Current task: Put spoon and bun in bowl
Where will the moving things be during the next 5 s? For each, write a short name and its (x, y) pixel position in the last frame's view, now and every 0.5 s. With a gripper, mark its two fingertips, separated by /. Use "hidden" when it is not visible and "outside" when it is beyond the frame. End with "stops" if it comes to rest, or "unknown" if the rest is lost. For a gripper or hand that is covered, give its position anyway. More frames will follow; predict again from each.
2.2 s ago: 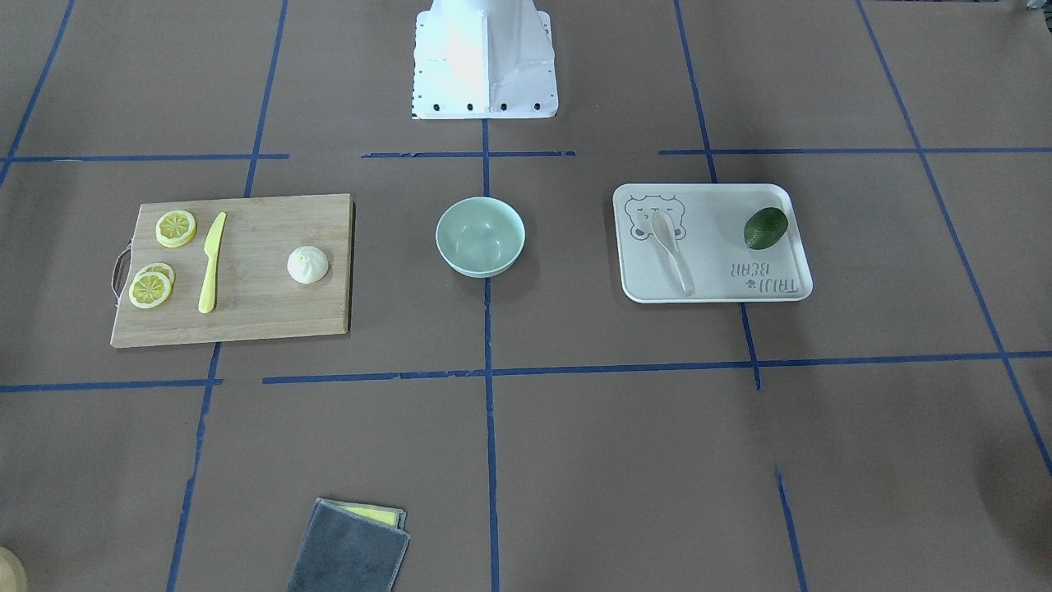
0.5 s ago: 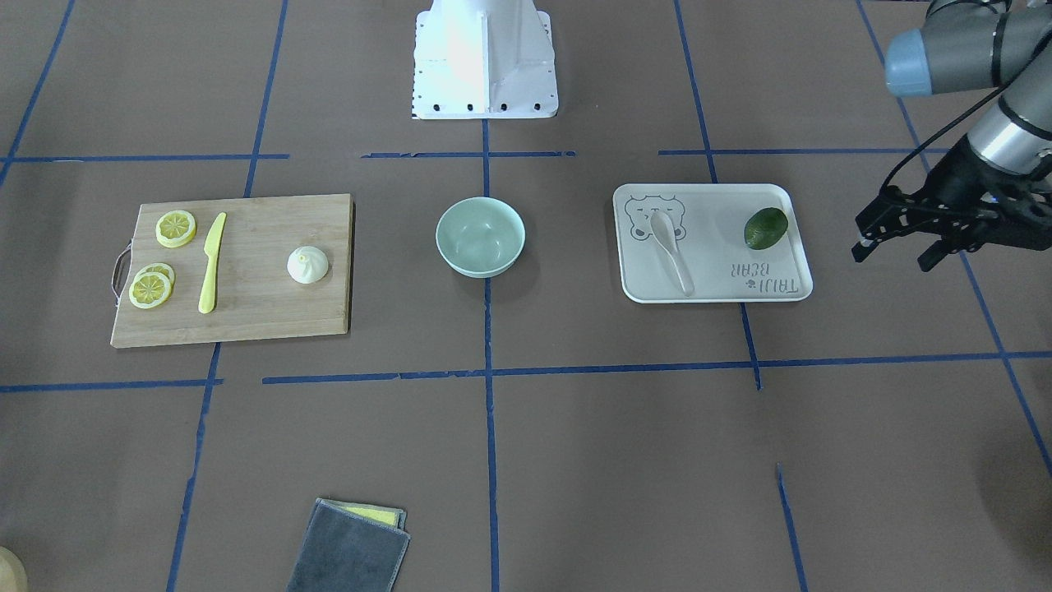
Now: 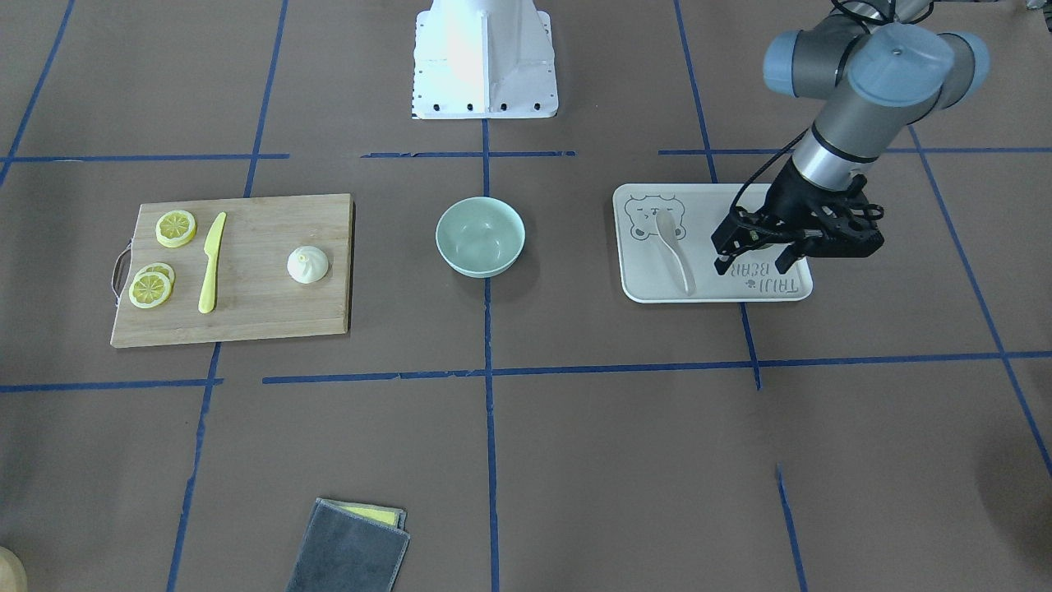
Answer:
white spoon: (669, 247) (669, 247) (669, 247) (669, 247) (671, 247) (674, 248) (659, 246) (630, 243) (597, 239) (543, 235) (530, 240)
robot's left gripper: (782, 271)/(725, 271) (722, 263)/(670, 268) (706, 260)/(659, 266) (700, 256)/(660, 263) (693, 258)/(665, 263) (683, 260)/(673, 261) (689, 252)/(679, 254) (656, 246)/(647, 248) (583, 248)/(574, 251) (547, 247)/(538, 250) (534, 256)/(525, 259)
robot's right gripper: outside outside (12, 289)/outside (68, 281)/(2, 286) (89, 277)/(22, 282) (93, 278)/(27, 283) (123, 274)/(58, 278) (205, 277)/(142, 279) (292, 267)/(232, 267) (327, 256)/(270, 256) (329, 255)/(277, 255)

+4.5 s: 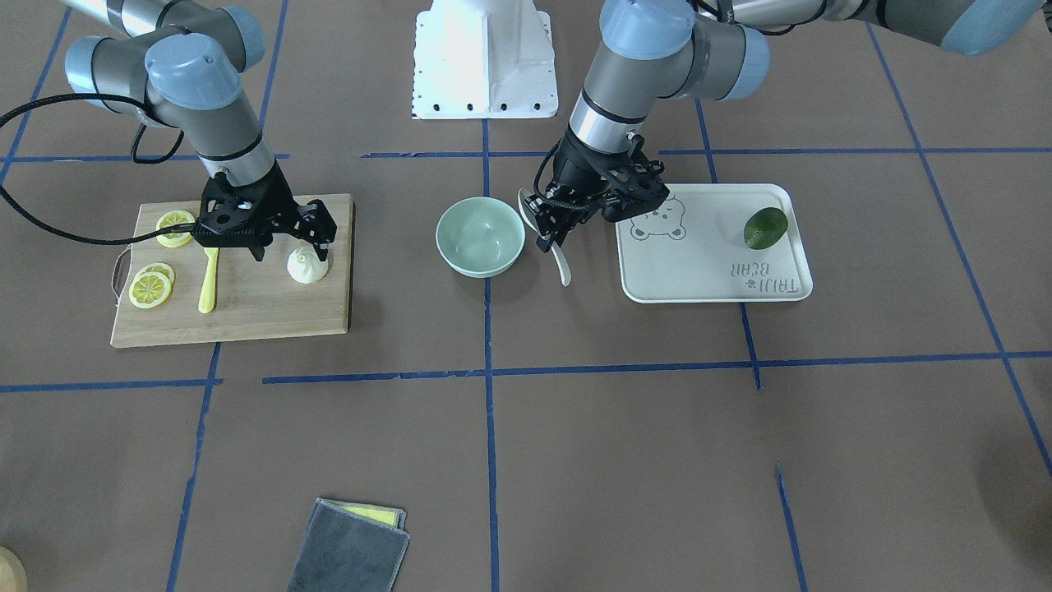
white spoon: (544, 235) (530, 239) (516, 243) (498, 241) (487, 234) (486, 246) (485, 255) (485, 255) (485, 255) (489, 254) (496, 254)
round white bun: (307, 263) (304, 265) (300, 267) (296, 273) (296, 279) (316, 278) (345, 269) (392, 246) (439, 223) (462, 222) (467, 236)
robot's left gripper: (547, 247)/(539, 250) (534, 256)/(525, 259) (525, 256)/(516, 260) (506, 254)/(498, 257) (496, 245)/(487, 248) (519, 239)/(483, 250) (588, 233)/(534, 243) (711, 252)/(649, 260) (874, 272)/(803, 277) (955, 278)/(876, 279) (1032, 285)/(949, 284)
robot's right gripper: (326, 256)/(269, 256) (329, 255)/(276, 255) (314, 261)/(290, 261) (306, 266)/(292, 266) (308, 272)/(294, 271) (319, 271)/(305, 271) (357, 262)/(343, 262) (429, 230)/(415, 230) (465, 210)/(449, 211) (488, 199)/(446, 202) (477, 187)/(417, 190)

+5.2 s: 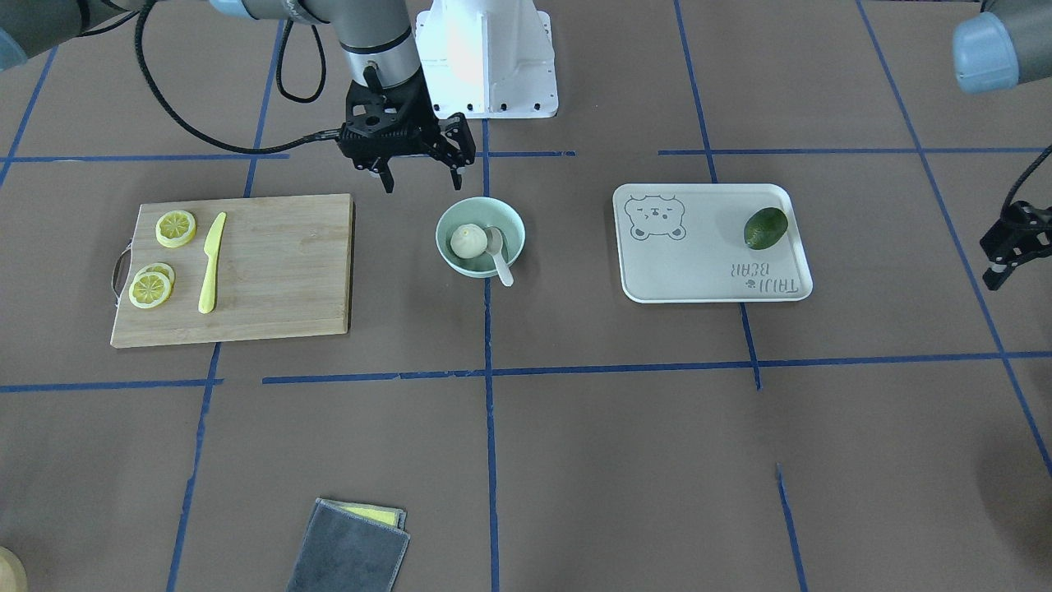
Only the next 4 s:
robot's left gripper: outside/(990, 284) outside outside outside stops
robot's right gripper: (455, 188)/(393, 191) (305, 225)/(232, 232) (72, 259)/outside outside outside outside stops

